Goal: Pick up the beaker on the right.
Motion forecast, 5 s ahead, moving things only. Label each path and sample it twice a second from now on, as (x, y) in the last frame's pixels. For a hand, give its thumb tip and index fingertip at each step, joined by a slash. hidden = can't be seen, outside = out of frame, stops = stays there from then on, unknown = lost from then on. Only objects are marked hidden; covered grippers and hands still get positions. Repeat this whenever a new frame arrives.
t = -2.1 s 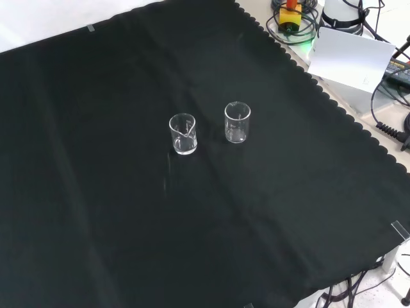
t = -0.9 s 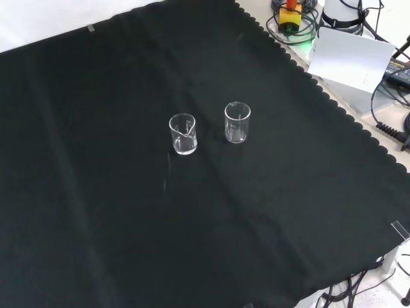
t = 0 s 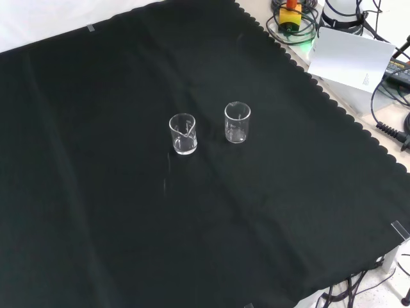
white and black robot hand: outside outside (176, 31)/(126, 31) (178, 47)/(131, 51) (187, 60)/(138, 69) (195, 72)/(143, 82) (199, 80)/(145, 89) (199, 87)/(147, 96) (201, 95)/(149, 104) (202, 102)/(151, 111) (204, 108)/(152, 117)

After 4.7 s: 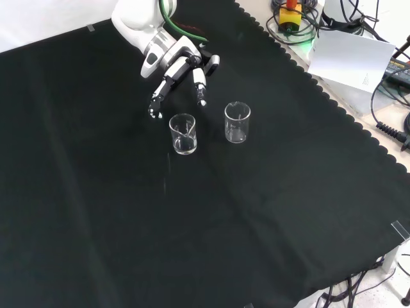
white and black robot hand: (203, 105)/(152, 114) (204, 110)/(153, 120) (205, 116)/(154, 125) (205, 120)/(155, 129) (206, 123)/(157, 132) (208, 125)/(160, 135) (208, 128)/(162, 137) (208, 130)/(163, 139) (208, 132)/(164, 141) (207, 133)/(164, 143) (208, 134)/(165, 145)

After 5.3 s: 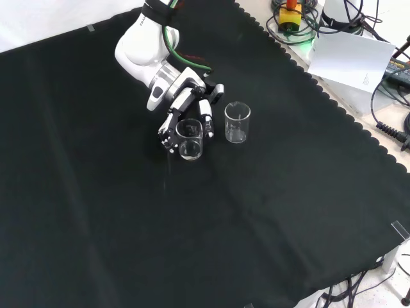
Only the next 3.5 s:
clear glass beaker: (190, 139) (196, 138) (199, 132) (182, 117) (170, 110) (165, 94) (167, 78) (181, 61)
white and black robot hand: (210, 136)/(168, 147) (215, 135)/(179, 146) (218, 128)/(180, 138) (202, 117)/(161, 121) (189, 111)/(151, 117) (183, 97)/(145, 102) (185, 81)/(147, 85) (199, 65)/(162, 68)

